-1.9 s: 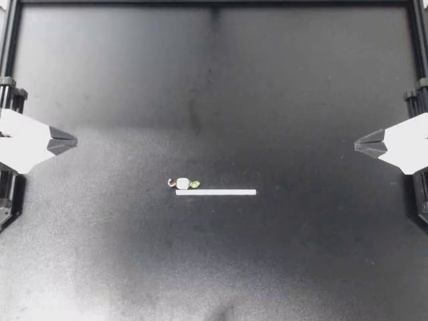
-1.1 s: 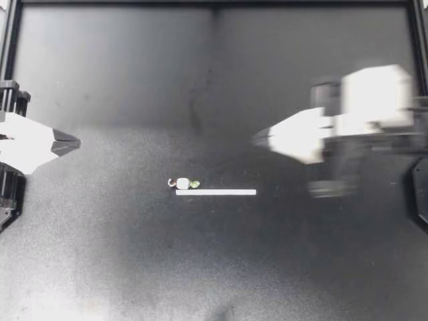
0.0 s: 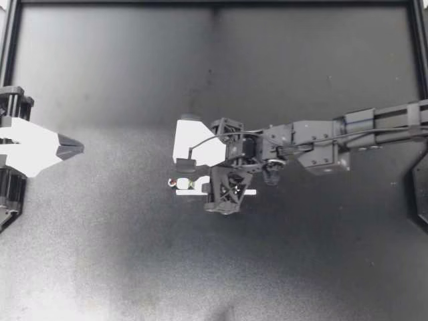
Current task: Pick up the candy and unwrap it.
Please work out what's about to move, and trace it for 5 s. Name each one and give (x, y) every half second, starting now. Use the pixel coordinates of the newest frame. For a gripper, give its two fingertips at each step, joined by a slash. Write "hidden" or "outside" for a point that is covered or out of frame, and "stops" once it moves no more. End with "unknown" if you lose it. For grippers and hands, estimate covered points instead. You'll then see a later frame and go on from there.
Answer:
red, white and green candy wrapper: (183, 183) (183, 183) (183, 183) (182, 178) (181, 172) (180, 169) (179, 166) (180, 164) (183, 165) (188, 163) (189, 165)
white candy: (183, 183) (183, 183) (183, 183) (182, 178) (181, 172) (181, 169) (180, 166) (181, 164) (184, 165) (189, 164) (191, 166)
robot's left gripper: (71, 147)/(71, 149) (72, 147)/(72, 149) (72, 148)/(72, 151) (76, 150)/(76, 153) (108, 141)/(107, 181) (136, 141)/(135, 181) (154, 144)/(153, 182) (157, 161)/(157, 164) (156, 162)/(156, 162) (152, 154)/(152, 170) (163, 143)/(162, 180)
robot's right gripper: (195, 191)/(198, 160) (195, 193)/(199, 163) (198, 191)/(200, 173) (197, 189)/(197, 189) (201, 173)/(201, 173) (199, 166)/(199, 166) (197, 164)/(197, 164) (202, 166)/(202, 166) (206, 164)/(206, 164) (213, 166)/(213, 166) (211, 168)/(211, 168)

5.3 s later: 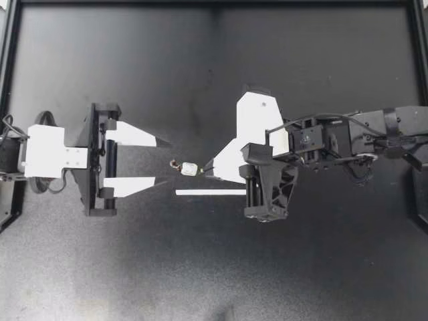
robot's left gripper: (164, 143)/(163, 179) (165, 161)/(165, 169) (158, 165)/(158, 166) (166, 163)/(166, 164) (160, 160)/(160, 162) (169, 159)/(169, 161) (165, 166)/(165, 167) (166, 166)/(166, 167) (167, 165)/(166, 167) (164, 167)/(164, 168) (165, 143)/(164, 189)
robot's right gripper: (210, 171)/(210, 171) (210, 171)/(210, 171) (218, 171)/(218, 171) (207, 167)/(207, 167) (219, 169)/(219, 169) (211, 169)/(211, 169) (209, 191)/(211, 147) (200, 179)/(202, 138) (197, 177)/(200, 148) (199, 164)/(199, 163) (198, 165)/(199, 164)

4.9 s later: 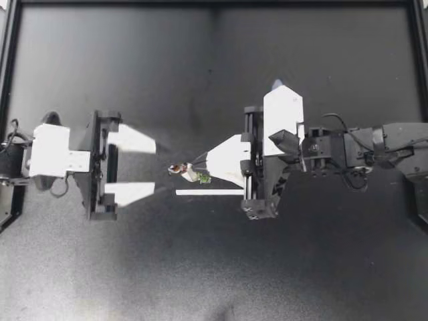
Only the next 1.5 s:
red, white and green candy wrapper: (189, 173) (188, 174) (198, 175) (203, 155)
white candy: (189, 175) (189, 177) (181, 263) hidden
robot's left gripper: (164, 149)/(163, 187) (181, 145)/(182, 186) (183, 129)/(188, 165) (172, 136)/(173, 158)
robot's right gripper: (199, 165)/(199, 163) (197, 166)/(197, 165) (201, 176)/(201, 174) (209, 155)/(209, 154)

